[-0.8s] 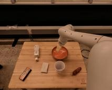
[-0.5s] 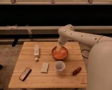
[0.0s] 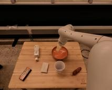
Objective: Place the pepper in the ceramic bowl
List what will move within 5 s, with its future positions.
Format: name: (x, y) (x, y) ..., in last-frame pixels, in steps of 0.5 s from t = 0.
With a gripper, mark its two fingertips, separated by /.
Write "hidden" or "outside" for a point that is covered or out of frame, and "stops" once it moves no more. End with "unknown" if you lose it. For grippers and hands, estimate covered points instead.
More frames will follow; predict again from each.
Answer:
robot's right gripper: (57, 51)/(62, 43) (57, 51)/(62, 43) (57, 51)/(62, 43) (57, 51)/(62, 43) (66, 53)/(70, 44) (77, 59)/(80, 49) (79, 70)/(80, 58) (77, 73)/(75, 61) (78, 75)/(76, 63) (77, 75)/(76, 64) (77, 75)/(76, 65)

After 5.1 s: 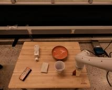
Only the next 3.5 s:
dark red pepper: (77, 72) (77, 68) (75, 62) (72, 54) (68, 52) (64, 50) (62, 51) (60, 52)
robot's right gripper: (77, 74)/(76, 65) (77, 70)/(77, 68) (75, 61)/(75, 61) (72, 54)/(72, 54) (68, 53)/(68, 51) (65, 54)/(64, 47) (63, 54)/(62, 45) (64, 52)/(63, 44)

